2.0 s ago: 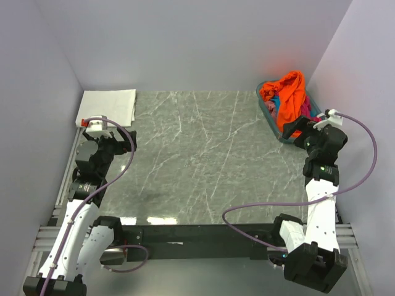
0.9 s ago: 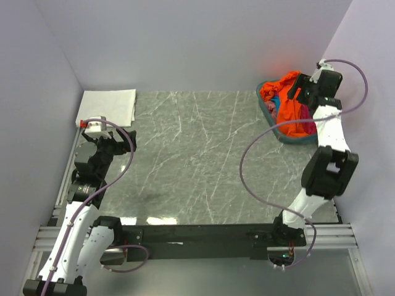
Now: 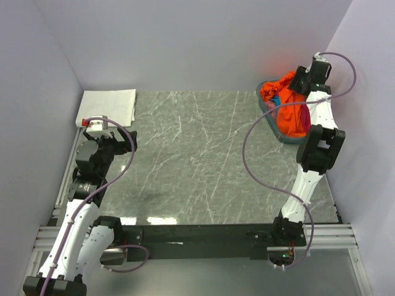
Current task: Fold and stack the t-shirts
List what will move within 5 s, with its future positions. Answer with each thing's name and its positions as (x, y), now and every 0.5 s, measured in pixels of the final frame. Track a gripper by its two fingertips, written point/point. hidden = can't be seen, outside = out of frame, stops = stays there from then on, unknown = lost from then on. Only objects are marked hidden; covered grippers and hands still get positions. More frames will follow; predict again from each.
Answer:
orange t-shirt: (288, 100) (288, 100) (288, 102) (281, 96) (262, 118) (236, 142) (226, 168) stops
robot's left gripper: (114, 132)/(135, 131) (114, 133)/(136, 131) (114, 133)/(136, 131) (114, 133)/(135, 131) (114, 132)/(135, 131) (114, 132)/(136, 131) (132, 132)/(150, 135) (173, 141)/(186, 142) (207, 143)/(220, 145) (212, 141)/(213, 142) (211, 137)/(211, 137)
robot's right gripper: (289, 85)/(300, 90) (288, 87)/(295, 90) (291, 92)/(291, 92) (293, 71)/(293, 71) (278, 72)/(278, 72) (242, 115)/(242, 115) (239, 135)/(256, 124) (245, 152)/(258, 142) (245, 152)/(258, 142) (245, 152)/(258, 142) (249, 156)/(259, 155)

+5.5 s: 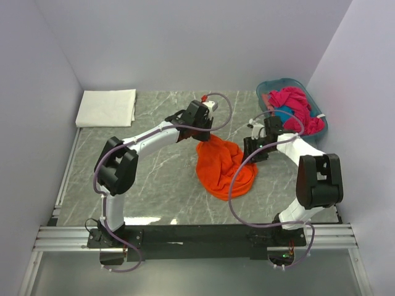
orange t-shirt: (225, 167) (216, 144) (209, 127) (198, 149) (193, 147) (194, 142) (194, 141) (194, 141) (194, 141) (194, 141) (190, 135)
robot's left gripper: (210, 138)/(210, 138) (196, 126)/(196, 126) (149, 95)/(149, 95) (157, 149)/(157, 149) (162, 100)/(164, 99) (156, 104)/(168, 101) (151, 137)/(163, 137) (145, 147)/(154, 145) (143, 151)/(149, 150) (148, 148)/(148, 148) (151, 83)/(151, 82)
robot's right gripper: (242, 163)/(249, 162) (248, 141)/(248, 141) (272, 107)/(272, 107) (266, 156)/(266, 156) (261, 114)/(263, 113) (245, 132)/(257, 125) (242, 145)/(248, 138) (249, 154)/(256, 148) stops

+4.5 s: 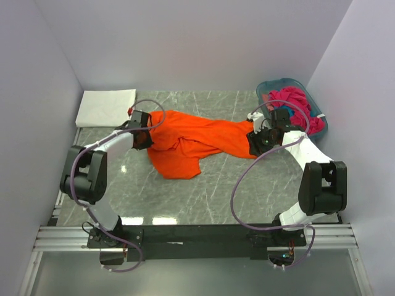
orange t-shirt: (194, 141) (190, 135) (189, 137) (189, 137) (189, 137) (191, 136) (197, 132) (197, 130) (197, 130) (193, 143) (182, 175)
robot's left gripper: (148, 146)/(148, 146) (151, 79)/(152, 78) (139, 90)/(150, 79) (122, 132)/(139, 126) (117, 142)/(136, 138) (117, 142)/(136, 138) (120, 142)/(138, 139) (125, 142)/(143, 140) (110, 138)/(129, 134) stops
robot's right gripper: (250, 153)/(257, 148) (250, 152)/(257, 147) (249, 149)/(256, 143) (243, 156)/(248, 150) (246, 157)/(246, 157) (245, 131)/(245, 131) (251, 88)/(268, 85) (207, 166)/(207, 153) (193, 178)/(193, 165) (193, 176)/(193, 176) (180, 225)/(174, 215)

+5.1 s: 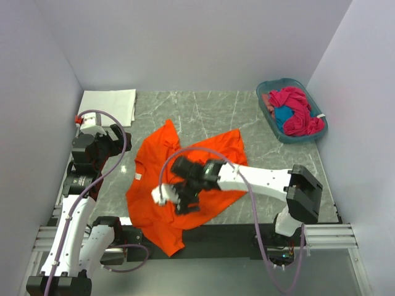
orange t-shirt: (180, 184) (180, 184) (180, 184) (184, 185) (188, 185) (189, 186) stops
robot's right gripper: (184, 214)/(177, 199) (243, 194)/(243, 183) (246, 194)/(246, 187) (254, 197)/(254, 197) (252, 176)/(257, 165) (239, 131)/(245, 129) (238, 139)/(243, 137) (238, 138)/(243, 135) (235, 140)/(239, 136) (238, 140)/(238, 140) (239, 125)/(239, 125)

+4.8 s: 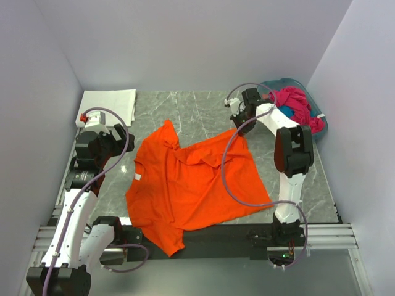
orange t-shirt: (189, 185) (190, 179) (190, 179) (190, 179) (190, 179) (190, 179) (190, 179) (189, 177) (187, 174) stops
robot's left gripper: (114, 140)/(133, 136) (114, 140)/(133, 136) (120, 140)/(138, 136) (151, 135)/(158, 130) (159, 116)/(166, 112) (160, 121)/(165, 118) (162, 122)/(164, 121) (161, 120)/(161, 120) (139, 100)/(139, 100) stops
robot's right gripper: (240, 135)/(240, 135) (233, 111)/(239, 108) (237, 127)/(246, 123) (225, 145)/(230, 141) (225, 145)/(230, 141) (226, 145)/(231, 142) (228, 144)/(233, 141) (232, 139)/(237, 137) (238, 143)/(244, 140) (243, 148)/(247, 147) (250, 149)/(250, 149)

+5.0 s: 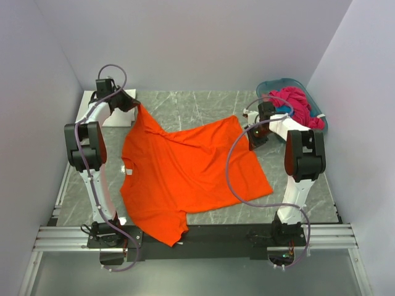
orange t-shirt: (187, 173) (191, 171) (194, 170) stops
robot's left gripper: (140, 103)/(140, 103) (148, 105)/(149, 104) (145, 102)/(150, 97) (159, 126)/(165, 121) (163, 124)/(169, 119) (159, 117)/(165, 113) (163, 126)/(169, 121) (166, 123)/(167, 123) (173, 105)/(176, 103) (159, 97)/(166, 93) (144, 100)/(156, 100)
robot's right gripper: (251, 150)/(251, 150) (265, 161)/(270, 160) (253, 148)/(259, 145) (235, 148)/(240, 144) stops

